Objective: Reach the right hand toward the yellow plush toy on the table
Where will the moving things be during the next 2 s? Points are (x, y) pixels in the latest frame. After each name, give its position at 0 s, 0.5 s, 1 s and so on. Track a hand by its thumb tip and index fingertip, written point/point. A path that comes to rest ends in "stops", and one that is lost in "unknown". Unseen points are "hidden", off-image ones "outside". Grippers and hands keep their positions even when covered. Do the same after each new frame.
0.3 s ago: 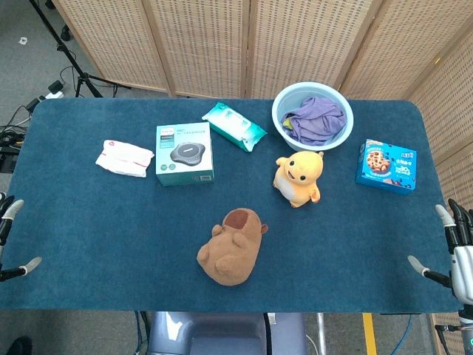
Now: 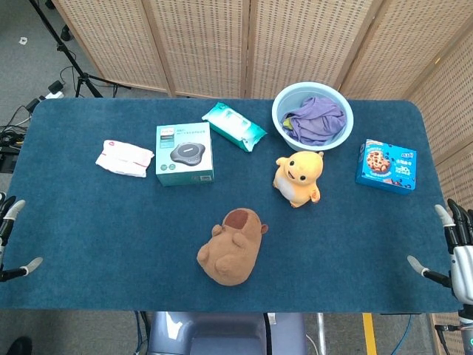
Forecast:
left robot hand: (41, 259)/(24, 201) (42, 256)/(25, 198) (48, 252)/(32, 195) (51, 250)/(35, 193) (51, 249)/(35, 192)
right robot hand: (409, 257)/(436, 206) (391, 228)/(394, 187) (347, 213)/(330, 180) (312, 203)/(290, 176) (309, 197)/(289, 171)

